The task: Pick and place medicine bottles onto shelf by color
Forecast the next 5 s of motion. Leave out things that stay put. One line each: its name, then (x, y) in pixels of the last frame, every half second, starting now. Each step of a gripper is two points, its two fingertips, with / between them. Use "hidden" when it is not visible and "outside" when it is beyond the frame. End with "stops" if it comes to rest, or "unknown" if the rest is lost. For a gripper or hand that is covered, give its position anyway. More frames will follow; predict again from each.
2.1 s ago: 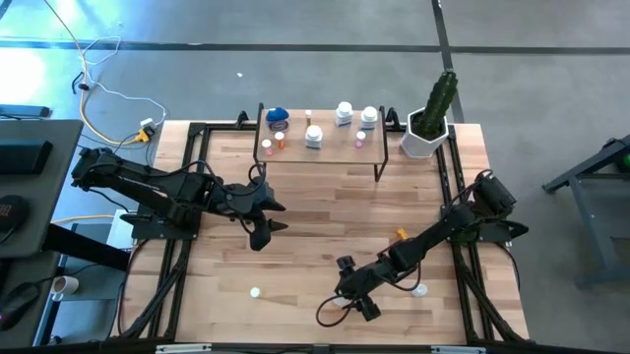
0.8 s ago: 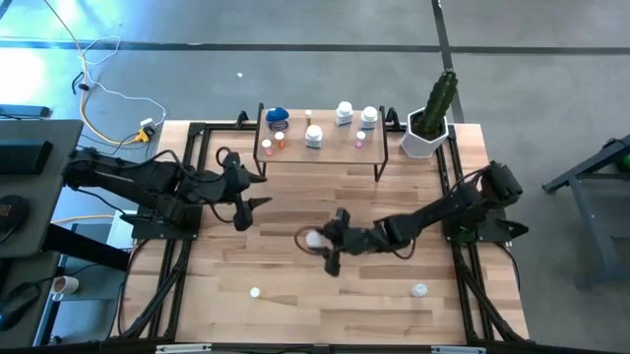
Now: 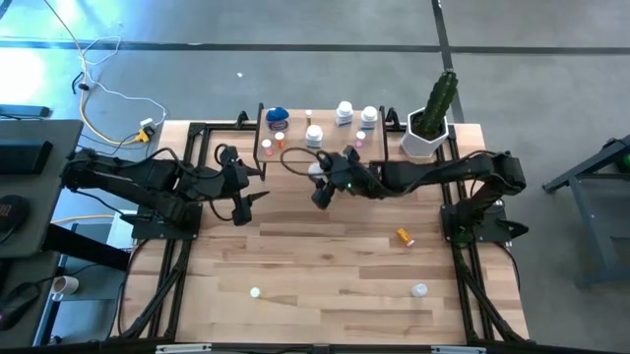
wide amber bottle with white cap: (317, 173) (317, 135) (338, 104) (342, 133) (340, 137) (338, 140) stops
robot's left gripper: (265, 174)/(269, 191) (263, 161)/(269, 178) (262, 157)/(269, 173) (261, 154)/(269, 170) (261, 154)/(269, 170) (261, 154)/(269, 170) (262, 155)/(269, 171) (264, 164)/(270, 179) (259, 207)/(258, 223) (257, 239)/(255, 255) (249, 258)/(245, 275)
robot's right gripper: (310, 174)/(318, 164) (315, 137)/(324, 126) (330, 106)/(340, 95) (330, 137)/(339, 128) (329, 138)/(337, 129) (330, 142)/(338, 134) (329, 144)/(340, 134) (326, 131)/(338, 120) (325, 110)/(339, 99) (336, 102)/(350, 91) (342, 99)/(356, 88)

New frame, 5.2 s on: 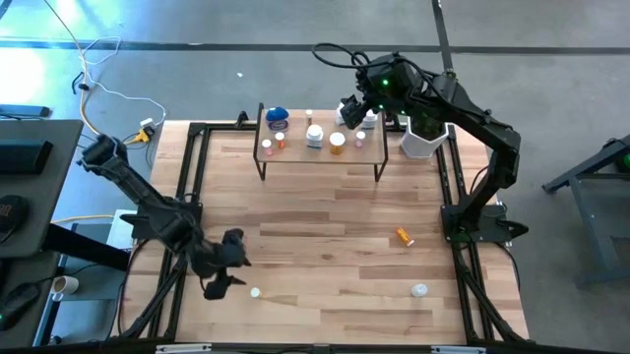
small yellow bottle with white cap: (255, 292) (255, 292) (255, 292) (255, 292) (255, 292) (256, 290) (265, 282) (285, 256) (294, 204) (293, 151) hidden
robot's left gripper: (250, 266)/(245, 283) (256, 279)/(251, 296) (259, 282)/(255, 299) (260, 285)/(256, 301) (261, 283)/(259, 298) (260, 287)/(260, 294) (271, 282)/(270, 289) (292, 255)/(293, 263) (299, 203)/(300, 210) (298, 149)/(300, 156) (296, 139)/(299, 146)

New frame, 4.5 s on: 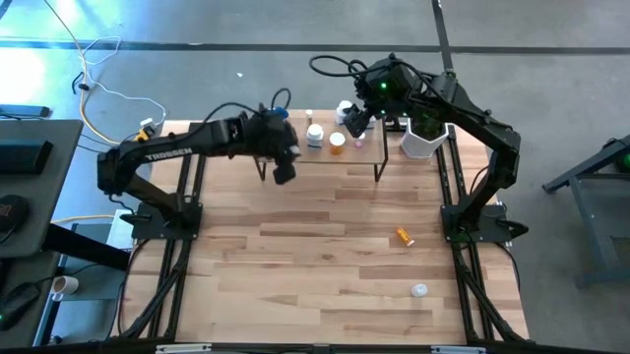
robot's left gripper: (298, 149)/(300, 156) (296, 139)/(299, 146) (298, 144)/(299, 151) (295, 145)/(297, 152) (295, 144)/(298, 152) (296, 136)/(300, 148) (296, 124)/(300, 137) (293, 125)/(297, 137) (305, 155)/(309, 167) (311, 175)/(313, 188) (316, 200)/(318, 212)
robot's right gripper: (344, 110)/(357, 97) (346, 105)/(360, 93) (346, 105)/(360, 93) (346, 104)/(360, 94) (345, 105)/(360, 94) (346, 105)/(360, 94) (344, 110)/(357, 99) (358, 115)/(371, 104) (384, 151)/(397, 138) (398, 190)/(411, 180) (403, 228)/(416, 219)

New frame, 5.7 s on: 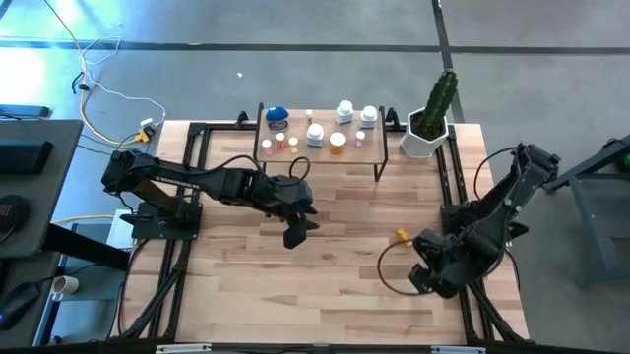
small white bottle: (419, 290) (419, 290) (419, 290) (418, 289) hidden hidden hidden (360, 154) (363, 151) (367, 145) (371, 146)
robot's left gripper: (317, 214)/(318, 227) (314, 230)/(315, 244) (314, 231)/(315, 244) (314, 230)/(315, 244) (308, 217)/(310, 229) (302, 183)/(305, 195) (292, 165)/(295, 177) (288, 163)/(290, 176) stops
robot's right gripper: (413, 274)/(424, 262) (418, 291)/(430, 278) (416, 294)/(429, 282) (417, 293)/(425, 285) (414, 292)/(420, 286) (385, 269)/(392, 264) (360, 219)/(366, 214) (357, 172)/(364, 168) (371, 139)/(377, 134) (372, 147)/(377, 142) (374, 152)/(378, 146)

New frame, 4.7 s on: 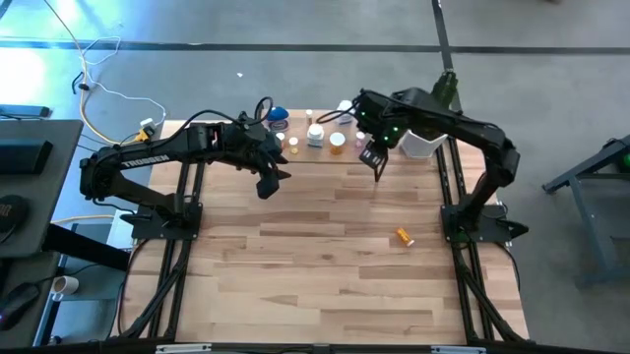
robot's right gripper: (373, 153)/(377, 147) (376, 151)/(380, 145) (371, 152)/(377, 143) (371, 151)/(380, 142) (380, 152)/(391, 143) (394, 177)/(407, 169) (395, 210)/(408, 204) (398, 232)/(411, 227) (402, 240)/(413, 234) (403, 241)/(413, 236) (406, 243)/(410, 241)

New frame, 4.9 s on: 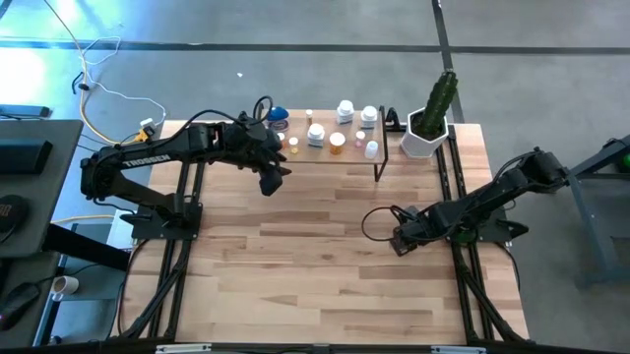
slim orange pill bottle: hidden hidden (383, 239) (362, 222) (346, 210) (335, 207) (323, 205) (320, 202) stops
robot's left gripper: (286, 161)/(290, 172) (288, 168)/(294, 177) (289, 180)/(294, 187) (295, 192)/(300, 198) (300, 204)/(306, 207) (305, 211)/(311, 213) (309, 212)/(314, 214) (317, 210)/(321, 210) stops
robot's right gripper: (406, 243)/(412, 240) (399, 248)/(403, 244) (379, 245)/(381, 240) (363, 226)/(364, 220) (348, 210)/(347, 203) (332, 200)/(329, 194) (322, 199)/(319, 194) (318, 193)/(316, 188) (318, 192)/(316, 188) (318, 192)/(316, 187) (317, 198)/(314, 190)

